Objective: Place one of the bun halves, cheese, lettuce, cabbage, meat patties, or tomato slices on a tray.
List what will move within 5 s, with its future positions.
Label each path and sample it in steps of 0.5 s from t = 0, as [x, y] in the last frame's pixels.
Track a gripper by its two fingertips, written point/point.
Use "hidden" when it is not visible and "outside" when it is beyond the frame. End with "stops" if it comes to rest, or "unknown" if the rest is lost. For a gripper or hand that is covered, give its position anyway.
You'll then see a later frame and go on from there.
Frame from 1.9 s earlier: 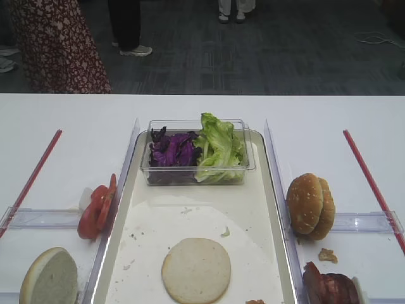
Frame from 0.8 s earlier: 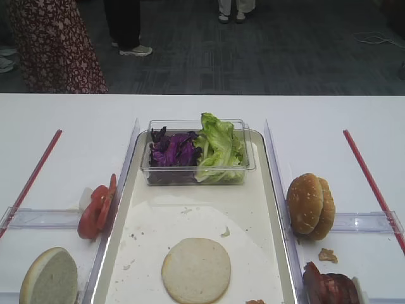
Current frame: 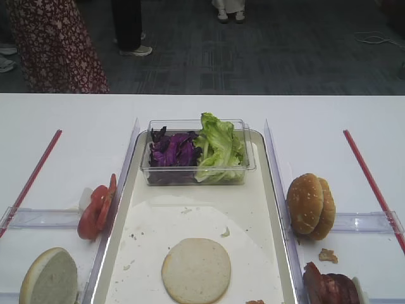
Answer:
robot's right gripper: outside outside outside outside [402, 143]/outside [369, 116]/[402, 114] [344, 96]/[373, 95] [338, 103]/[365, 102] [310, 106]/[334, 104] [262, 116]/[285, 113] [228, 135]/[250, 133]

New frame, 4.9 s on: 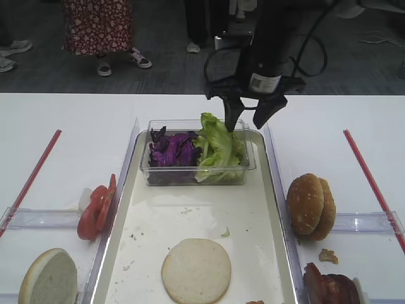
green lettuce leaf: [219, 147] [219, 147] [220, 148] [220, 148] [220, 147] [221, 141] [220, 125] [215, 105] [211, 98] [225, 120] [250, 166]
robot's right gripper: [232, 127]/[255, 125] [220, 145]/[241, 143] [217, 141]/[235, 139] [219, 144]/[234, 143] [227, 143]/[229, 143] [231, 135]/[233, 135] [233, 121]/[235, 121] [223, 90]/[225, 90] [219, 91]/[221, 91] [236, 110]/[238, 110] [260, 158]/[262, 158]

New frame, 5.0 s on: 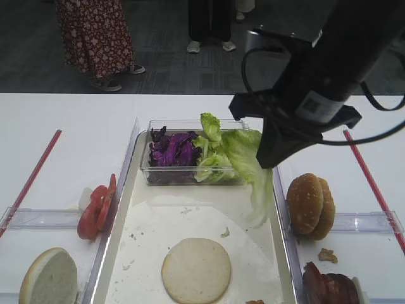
green lettuce leaf: [252, 170] [265, 218] [238, 226] [206, 244] [194, 256] [192, 265] [191, 267] [191, 267] [191, 266] [200, 266] [204, 264]
robot's right gripper: [262, 162]/[265, 162] [283, 217]/[285, 217] [250, 217]/[252, 217] [218, 249]/[220, 248] [204, 246]/[206, 246] [198, 257]/[200, 256] [203, 259]/[205, 258] [204, 257]/[206, 256] [199, 256]/[201, 255] [188, 259]/[209, 249] [185, 260]/[211, 248]

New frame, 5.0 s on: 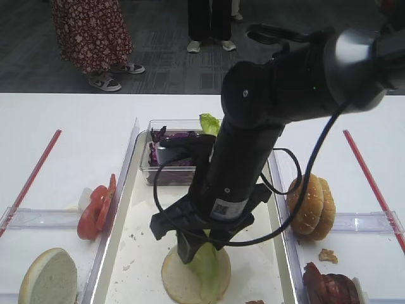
robot's right gripper: [184, 258]/[210, 247] [181, 240]/[208, 229] [181, 209]/[209, 198] [178, 203]/[205, 192] [227, 165]/[252, 160] [314, 132]/[340, 132] [366, 125]/[394, 126] [372, 128]/[399, 129] outside outside outside

